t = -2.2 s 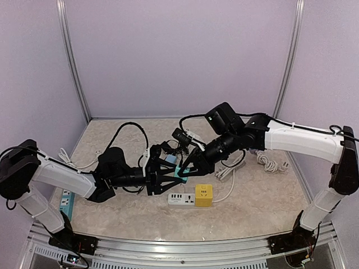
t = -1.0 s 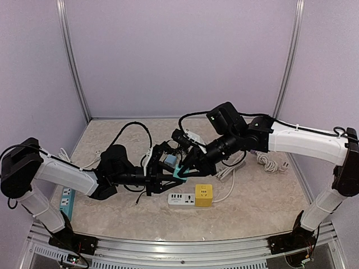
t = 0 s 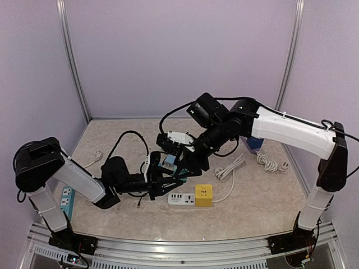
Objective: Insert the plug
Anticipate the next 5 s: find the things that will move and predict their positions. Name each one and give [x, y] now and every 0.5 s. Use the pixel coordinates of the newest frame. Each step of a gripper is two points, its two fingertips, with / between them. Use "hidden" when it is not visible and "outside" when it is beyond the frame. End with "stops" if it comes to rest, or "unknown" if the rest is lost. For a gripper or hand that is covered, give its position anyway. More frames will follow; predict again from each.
teal charger with black cable: [181, 174] [180, 174] [181, 174] [184, 177] [186, 187] [188, 197] stops
robot's left gripper: [181, 176]/[182, 181] [181, 175]/[182, 180] [178, 171]/[181, 186] [146, 166]/[156, 184] [142, 169]/[152, 186] [141, 168]/[152, 185] [141, 168]/[151, 185] [140, 163]/[151, 181] [122, 131]/[140, 139] [118, 151]/[135, 154] [141, 151]/[150, 163]
robot's right gripper: [176, 177]/[176, 164] [177, 174]/[178, 166] [178, 172]/[178, 167] [182, 184]/[182, 179] [183, 194]/[184, 190] [185, 196]/[186, 191] [184, 196]/[185, 192] [176, 195]/[180, 172] [178, 156]/[186, 131] [190, 152]/[205, 135] [194, 156]/[208, 137]

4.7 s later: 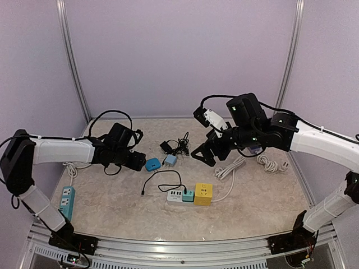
bright blue square plug adapter: [152, 164] [152, 164] [154, 165] [154, 165] [155, 164] [155, 164] [152, 146] [162, 136] [173, 138] hidden [203, 132]
robot's left gripper: [130, 157]/[145, 162] [144, 152]/[151, 165] [145, 164]/[149, 175] [145, 161]/[150, 173] [150, 162]/[154, 172] [152, 164]/[156, 172] [139, 151]/[144, 160] [160, 123]/[164, 138] [170, 127]/[173, 143] [170, 126]/[173, 145] [181, 129]/[186, 149]
robot's right gripper: [192, 154]/[208, 137] [195, 159]/[208, 139] [198, 163]/[210, 144] [197, 164]/[209, 144] [197, 164]/[209, 144] [198, 165]/[210, 145] [203, 142]/[219, 129] [187, 129]/[199, 125] [178, 130]/[185, 129] [178, 133]/[180, 133] [214, 128]/[215, 126]

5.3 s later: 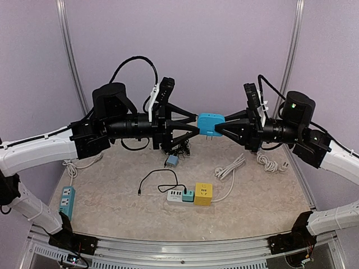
teal charger with black cable: [188, 196] [188, 196] [188, 196] [188, 196] [188, 196] [180, 198] stops
bright blue square plug adapter: [211, 124] [212, 126] [201, 130] [183, 136] [175, 143] [179, 155] [194, 166] [199, 171] [200, 175] [194, 179] [194, 180]
white power strip: [181, 197] [181, 197] [181, 197] [181, 197] [181, 197] [172, 200] stops
yellow cube socket: [203, 194] [203, 194] [203, 194] [203, 194] [203, 194] [195, 193] stops
robot's left gripper: [195, 118]/[198, 131] [207, 125]/[207, 129] [195, 131]/[196, 134] [173, 135]/[174, 138] [169, 144]/[170, 147] [173, 151]/[174, 154] [188, 163]/[189, 166] [194, 172]/[195, 175] [196, 174]/[197, 177] [190, 180]/[191, 183] [189, 182]/[190, 184]
robot's right gripper: [216, 126]/[216, 124] [217, 128]/[217, 125] [210, 134]/[215, 126] [229, 188]/[235, 188] [213, 194]/[218, 195] [201, 186]/[206, 186] [203, 173]/[206, 160] [208, 180]/[207, 169] [205, 175]/[204, 173] [198, 181]/[197, 178] [196, 183]/[196, 180]

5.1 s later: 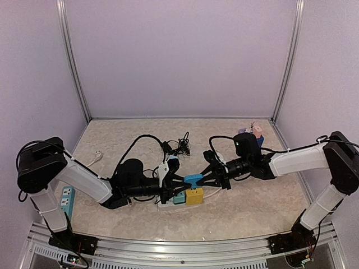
teal power strip: [66, 203] [66, 203] [66, 203] [66, 203] [66, 203] [66, 203] [66, 203] [66, 203] [66, 203] [70, 198] [74, 192]
robot's left gripper: [189, 182]/[190, 185] [191, 182]/[192, 185] [191, 183]/[192, 185] [189, 179]/[199, 201] [180, 137]/[195, 163] [80, 105]/[105, 109] [28, 147]/[52, 139] [47, 151]/[65, 150] [64, 163]/[77, 162] [72, 166]/[73, 166] [101, 159]/[103, 159]
robot's right gripper: [196, 183]/[196, 180] [198, 183]/[197, 180] [198, 185]/[197, 182] [194, 199]/[192, 178] [189, 161]/[193, 137] [198, 110]/[215, 106] [148, 159]/[171, 152] [141, 174]/[160, 160] [153, 172]/[170, 160] [150, 196]/[155, 174] [167, 211]/[160, 189]

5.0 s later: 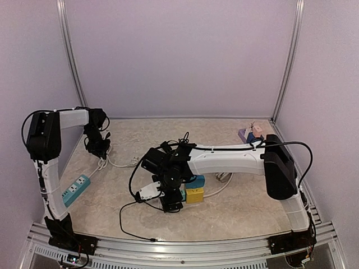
teal charger with black cable: [179, 196] [181, 188] [199, 178] [216, 178] stops
bright blue square plug adapter: [195, 181] [197, 178] [216, 174] [232, 173] stops
yellow cube socket: [194, 193] [195, 191] [211, 186] [227, 184] stops
teal power strip: [74, 191] [102, 171] [107, 168] [107, 168] [113, 171] [132, 176] [146, 179] stops
pale blue charger: hidden hidden [176, 160] [177, 161] [177, 161] [177, 161] [179, 162] [179, 163] hidden hidden [175, 137]
black adapter with bundled cable: [166, 147] hidden [168, 147] [168, 147] [168, 147] [168, 147] [168, 147] [168, 147] [169, 147] [176, 147] [155, 148]
robot's left gripper: [104, 158]/[106, 158] [132, 142]/[137, 141] [112, 141]/[127, 143] [95, 160]/[109, 169] [107, 171]/[114, 175] [124, 179]/[137, 185] [129, 161]/[146, 166] [124, 148]/[140, 153] [132, 154]/[147, 160] [129, 142]/[145, 147] [147, 116]/[162, 119]
robot's right gripper: [168, 211]/[160, 188] [170, 198]/[165, 177] [190, 189]/[187, 168] [204, 188]/[203, 168] [191, 167]/[198, 146] [177, 139]/[196, 134] [178, 148]/[193, 147] [174, 156]/[187, 155] [179, 162]/[190, 160] [186, 159]/[196, 153] [169, 142]/[178, 131]

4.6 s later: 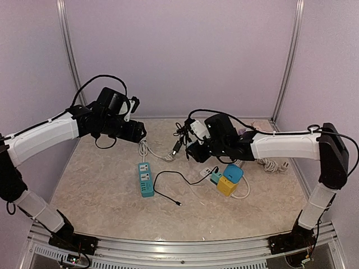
pale blue charger: hidden [174, 137] [170, 135] [163, 138] [158, 141] [167, 172] [178, 201] [178, 180] [178, 151] [177, 123] [172, 119]
black adapter with bundled cable: [177, 147] [151, 142] [152, 122] [146, 149] [144, 163] [149, 187] [156, 206] [156, 177] [156, 138] [156, 99] [154, 110]
robot's left gripper: [130, 131]/[146, 135] [149, 118]/[165, 120] [144, 115]/[160, 117] [123, 129]/[136, 142] [125, 134]/[137, 154] [135, 143]/[136, 146] [127, 150]/[134, 161] [118, 147]/[127, 157] [118, 149]/[128, 160] [118, 147]/[129, 162] [129, 124]/[139, 145]
robot's right gripper: [187, 151]/[195, 144] [166, 140]/[175, 129] [163, 135]/[173, 123] [154, 144]/[160, 129] [153, 141]/[158, 126] [157, 121]/[157, 121] [170, 169]/[179, 161] [176, 207]/[186, 199] [175, 204]/[181, 199] [172, 141]/[180, 132] [159, 129]/[165, 117]

